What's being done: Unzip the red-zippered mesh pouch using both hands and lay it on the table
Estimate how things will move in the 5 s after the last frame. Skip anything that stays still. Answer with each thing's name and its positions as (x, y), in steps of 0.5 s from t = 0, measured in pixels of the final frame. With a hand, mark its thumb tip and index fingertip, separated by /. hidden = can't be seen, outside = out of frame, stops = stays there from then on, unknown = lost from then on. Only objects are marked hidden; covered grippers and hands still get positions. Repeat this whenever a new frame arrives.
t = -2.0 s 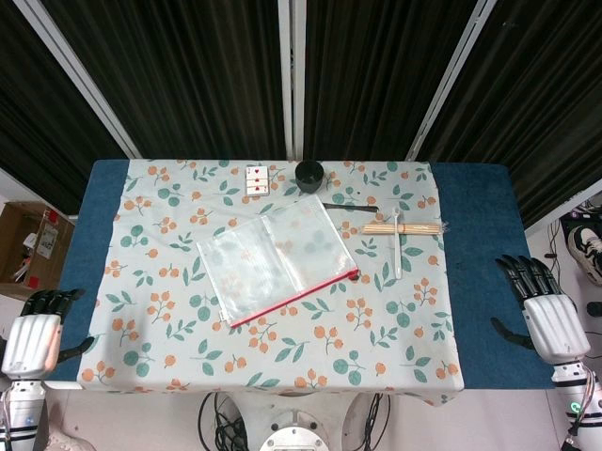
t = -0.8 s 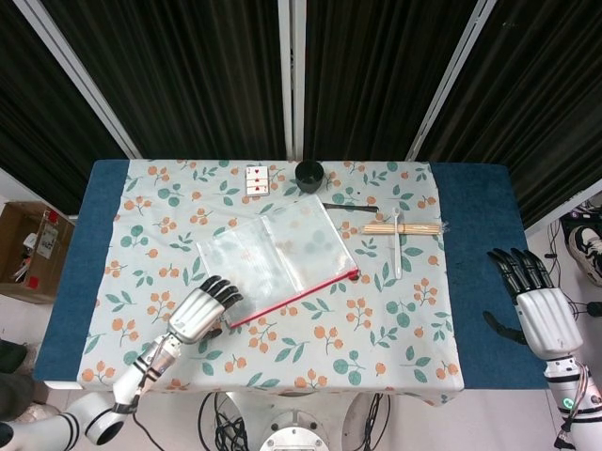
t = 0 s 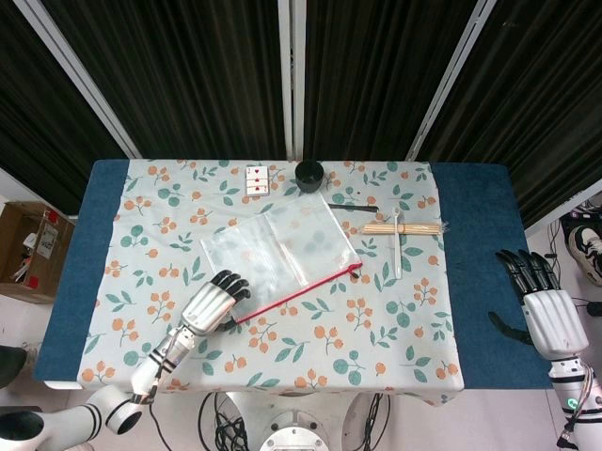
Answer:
red-zippered mesh pouch: (281, 256) (284, 249) (253, 259) (220, 272) stops
left robot hand: (236, 321)/(249, 295) (233, 303)/(244, 290) (195, 289)/(199, 286) (151, 309)/(166, 275) (183, 308)/(200, 272) (141, 296)/(144, 247) (198, 318)/(207, 287) (284, 325)/(303, 304) (297, 316)/(314, 302) stops
right robot hand: (488, 313)/(496, 253) (491, 311)/(499, 252) (483, 309)/(490, 250) (477, 310)/(482, 252) (483, 313)/(488, 253) (485, 313)/(491, 253) (482, 314)/(486, 255) (485, 313)/(491, 254) stops

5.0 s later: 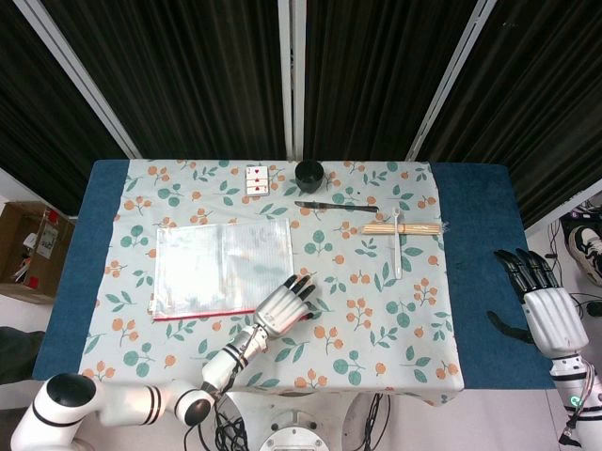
red-zippered mesh pouch: (224, 269) (223, 266) (211, 267) (206, 267) (204, 267) (203, 267) (203, 266) (210, 260) (221, 251) (235, 245) (252, 243)
left robot hand: (295, 315)/(311, 304) (291, 300)/(295, 291) (254, 285)/(255, 277) (245, 283)/(246, 276) (240, 283)/(242, 275) (238, 282)/(240, 274) (231, 276)/(232, 270) (227, 277)/(228, 271) (226, 277)/(227, 270) (221, 279)/(221, 272) (207, 280)/(206, 272)
right robot hand: (487, 311)/(494, 252) (472, 308)/(473, 249) (415, 295)/(396, 238) (336, 290)/(305, 246) (282, 284)/(252, 252) (256, 281)/(235, 261) (244, 272)/(238, 269) (238, 259)/(233, 256) (238, 250)/(234, 246) (253, 241)/(248, 237) (279, 235)/(275, 232)

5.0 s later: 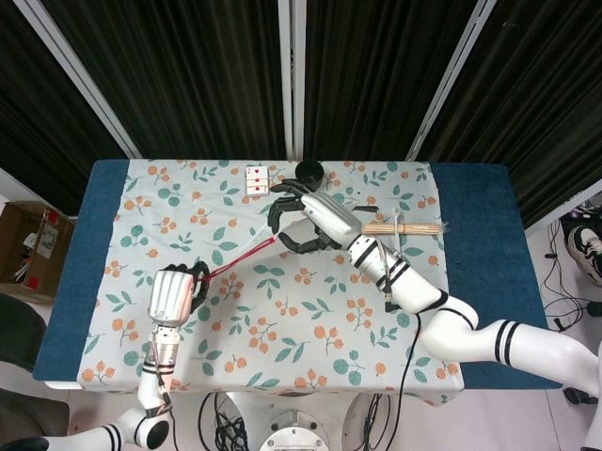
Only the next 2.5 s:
red-zippered mesh pouch: (252, 243) (254, 247) (260, 261) (276, 271) (294, 273) (294, 273)
left robot hand: (207, 280)/(206, 272) (186, 280)/(185, 273) (185, 288)/(181, 248) (154, 283)/(141, 234) (131, 300)/(119, 249) (85, 319)/(70, 266)
right robot hand: (279, 235)/(275, 232) (293, 237)/(287, 234) (290, 263)/(285, 261) (332, 297)/(321, 287) (406, 311)/(378, 260) (459, 285)/(458, 227)

